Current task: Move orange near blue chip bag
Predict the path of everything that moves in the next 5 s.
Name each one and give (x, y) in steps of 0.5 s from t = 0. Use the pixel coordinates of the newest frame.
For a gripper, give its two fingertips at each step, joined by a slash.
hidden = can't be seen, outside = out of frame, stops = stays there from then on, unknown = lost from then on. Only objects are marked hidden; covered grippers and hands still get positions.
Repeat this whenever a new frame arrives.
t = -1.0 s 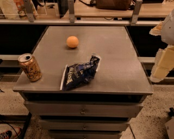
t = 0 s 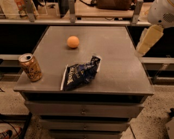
robot gripper: (138, 55)/(139, 18) (121, 42)/(128, 11) (108, 40)/(118, 12) (97, 42)/(108, 17) (88, 46)/(97, 22) (81, 48)/(89, 26) (74, 49)/(82, 29) (72, 49)/(79, 30) (72, 47)/(73, 38) (74, 47)/(74, 39) (77, 48)/(77, 40)

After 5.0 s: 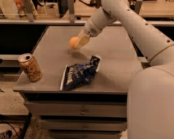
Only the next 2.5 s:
orange: (76, 43) (77, 48) (78, 52) (79, 55) (79, 56) (83, 58)
robot gripper: (77, 48)/(77, 40) (78, 52)/(78, 44) (80, 57)/(79, 48) (81, 61)/(79, 49) (81, 62)/(78, 46) (85, 60)/(81, 36)

